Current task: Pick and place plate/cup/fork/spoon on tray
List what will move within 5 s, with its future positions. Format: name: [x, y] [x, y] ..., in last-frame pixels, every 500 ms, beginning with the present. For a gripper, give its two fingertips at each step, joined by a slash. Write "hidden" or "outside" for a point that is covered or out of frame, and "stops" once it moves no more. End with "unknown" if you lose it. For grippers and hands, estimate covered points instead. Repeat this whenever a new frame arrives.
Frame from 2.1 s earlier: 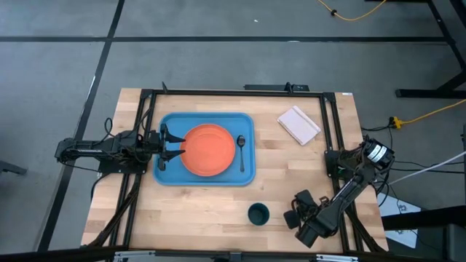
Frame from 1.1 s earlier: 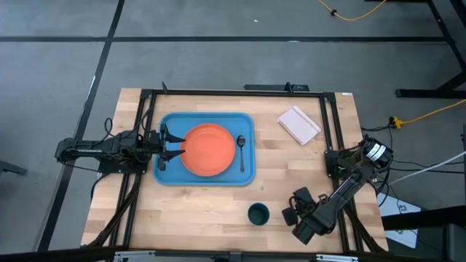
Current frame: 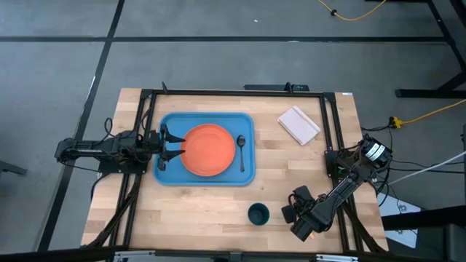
fork with peach handle: [304, 218] [304, 218] [304, 218] [304, 218] [302, 218] hidden hidden hidden hidden [298, 215] [298, 210]
robot's right gripper: [299, 206]/[302, 205] [296, 204]/[300, 203] [302, 202]/[305, 201] [299, 200]/[303, 198] [298, 201]/[302, 199] [295, 203]/[299, 202] [294, 210]/[298, 208] [295, 211]/[299, 209] [295, 209]/[298, 208] [296, 218]/[302, 216] [299, 219]/[302, 218]

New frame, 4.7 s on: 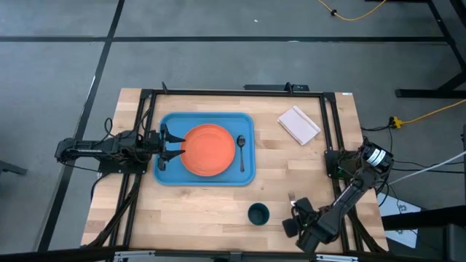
fork with peach handle: [298, 215] [297, 207] [293, 192] [284, 163] [261, 156] [242, 156] [246, 155] stops
robot's right gripper: [297, 221]/[302, 219] [298, 216]/[301, 215] [297, 197]/[299, 196] [287, 169]/[289, 169] [252, 154]/[254, 153] [241, 156]/[243, 156] [245, 157]/[247, 157] stops

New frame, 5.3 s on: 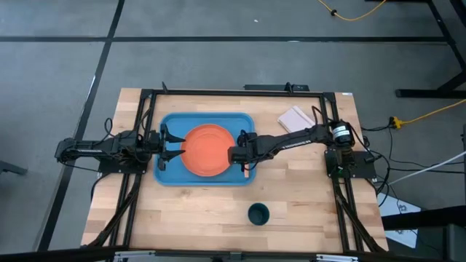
orange plate: [208, 150] [208, 150] [208, 150] [197, 150] stops
robot's right gripper: [244, 155]/[249, 155] [240, 156]/[245, 155] [236, 151]/[241, 150] [226, 149]/[230, 148] [238, 149]/[243, 148] [242, 149]/[242, 149] [243, 149]/[244, 149] [243, 149]/[244, 149] [239, 149]/[240, 149] [243, 151]/[243, 151] [242, 152]/[242, 152]

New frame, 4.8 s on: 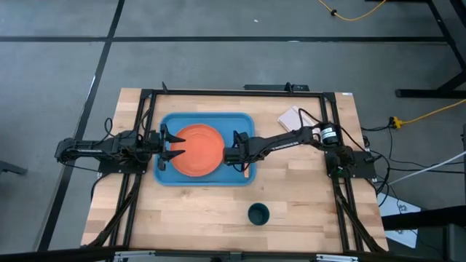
robot's right gripper: [243, 151]/[243, 151] [242, 152]/[242, 152] [242, 151]/[242, 151] [244, 154]/[244, 154] [241, 156]/[242, 156] [238, 156]/[238, 156] [243, 153]/[243, 153] [254, 184]/[258, 181] [263, 206]/[267, 200] [257, 204]/[260, 198] [258, 207]/[260, 200]

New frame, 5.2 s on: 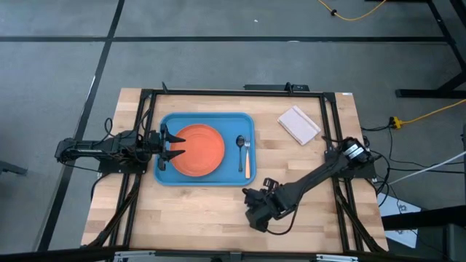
dark green cup: [257, 213] [252, 211] [240, 166] [235, 130] [235, 121] [233, 125] [231, 124] stops
robot's right gripper: [256, 208]/[259, 201] [253, 203]/[253, 202] [242, 163]/[242, 163] [238, 116]/[238, 115] [235, 115]/[236, 115] [235, 118]/[235, 118] [233, 118]/[234, 116] [233, 117]/[237, 113] [233, 112]/[238, 106] [236, 114]/[242, 108] [245, 140]/[249, 132]

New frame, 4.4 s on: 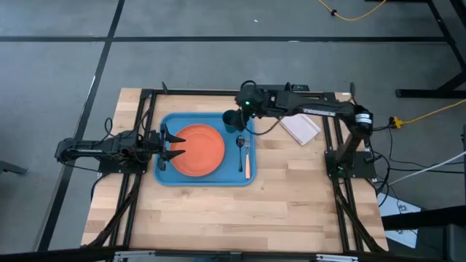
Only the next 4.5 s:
robot's right gripper: [235, 111]/[240, 105] [239, 134]/[243, 126] [272, 154]/[275, 147] [282, 162]/[281, 155] [291, 169]/[288, 160] [297, 168]/[294, 160] stops

